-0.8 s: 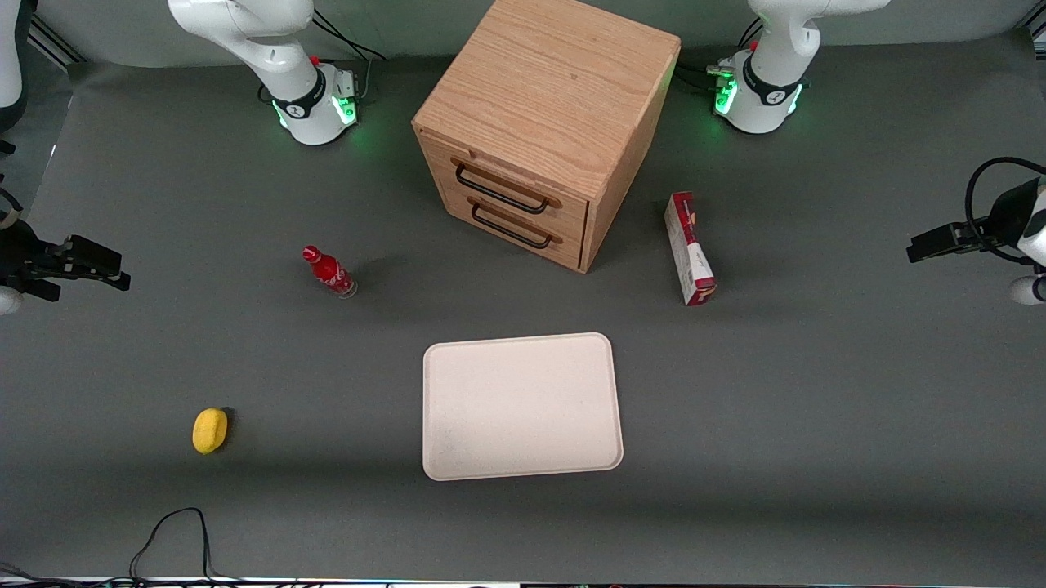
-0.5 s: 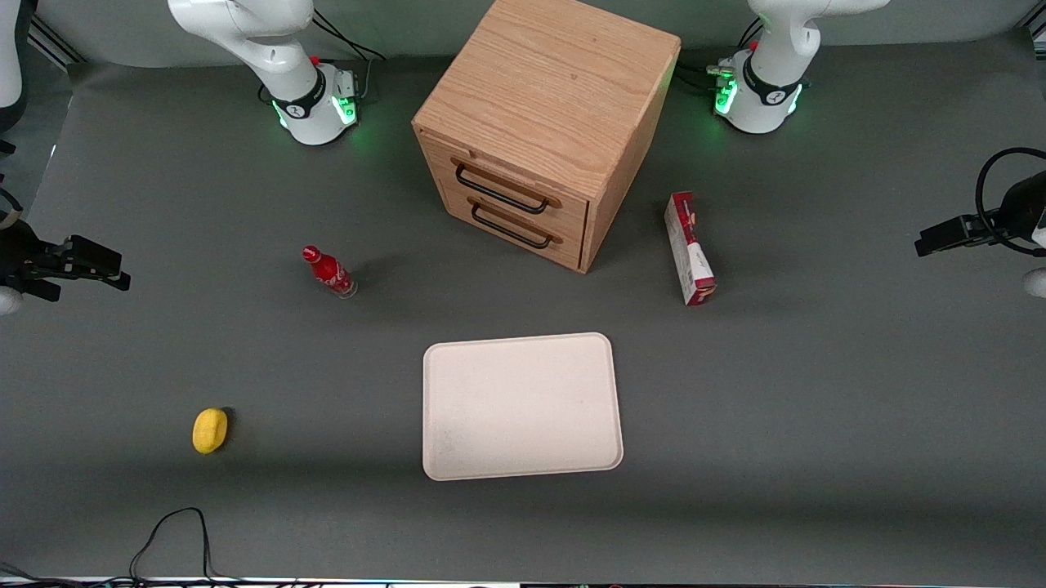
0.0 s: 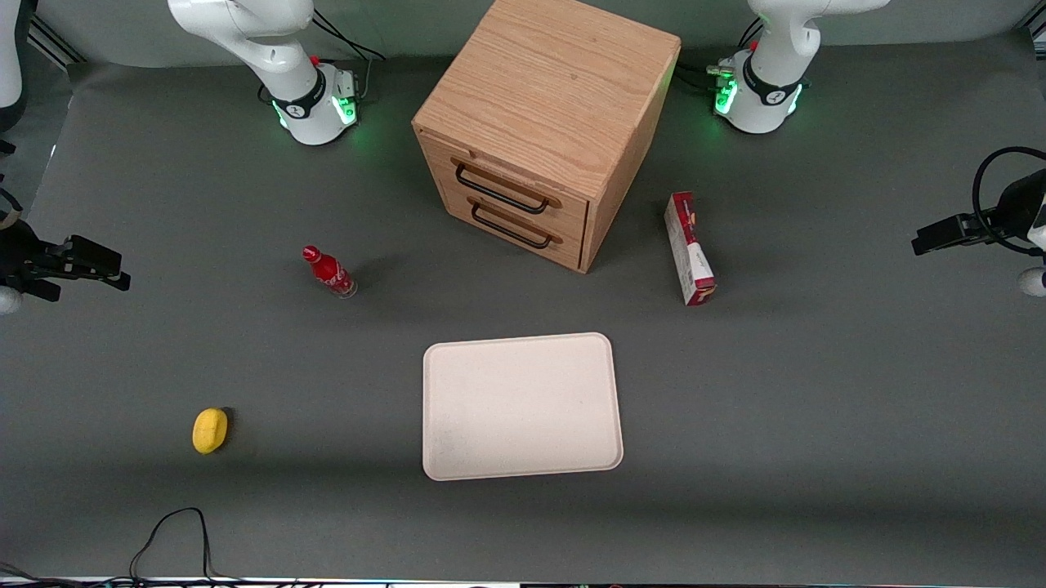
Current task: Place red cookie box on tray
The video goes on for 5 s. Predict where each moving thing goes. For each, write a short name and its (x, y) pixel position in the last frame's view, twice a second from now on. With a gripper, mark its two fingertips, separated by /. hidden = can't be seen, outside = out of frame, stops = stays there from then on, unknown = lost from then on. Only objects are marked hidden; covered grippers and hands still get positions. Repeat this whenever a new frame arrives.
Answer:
gripper: (917, 248)/(981, 237) (901, 255)/(966, 247) (847, 247)/(912, 246) (726, 181)/(790, 182) (717, 183)/(774, 184) (692, 251)/(741, 251) (678, 257)/(721, 258) (677, 255)/(719, 255) (679, 256)/(713, 256) (691, 257)/(694, 257) (706, 262)/(708, 262)

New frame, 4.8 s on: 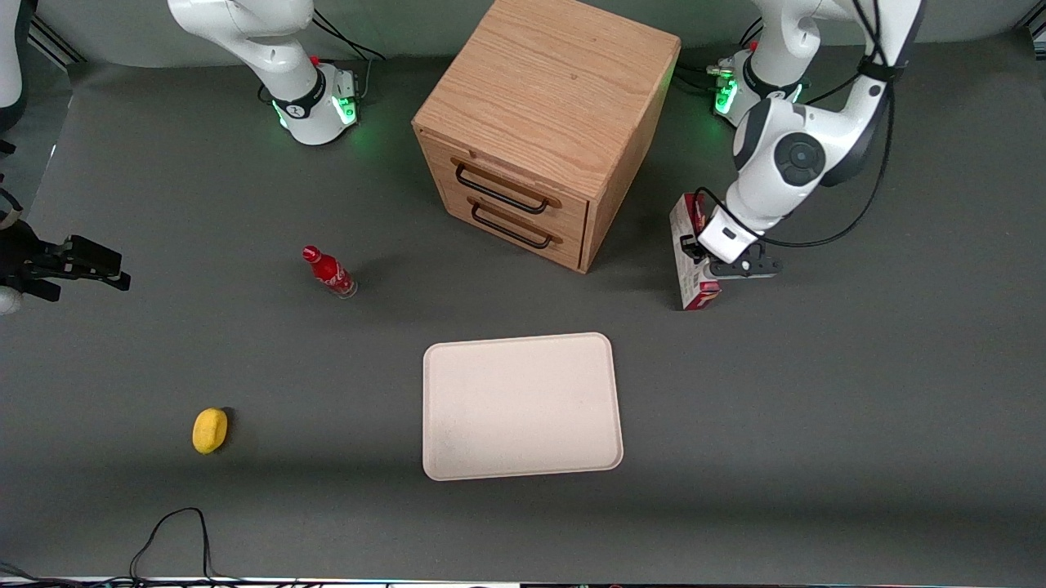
red cookie box: (695, 252) (732, 267) (770, 282) (797, 299) (671, 347) (611, 377) (595, 387) (597, 390) stops
gripper: (695, 260)/(697, 260) (773, 258)/(775, 258) (844, 268)/(847, 267) (806, 316)/(809, 315) (664, 369)/(667, 369) (613, 395)/(615, 395) (602, 402)/(604, 401) (601, 404)/(603, 404) (588, 409)/(623, 403) (609, 400)/(660, 394) (697, 341)/(755, 336)

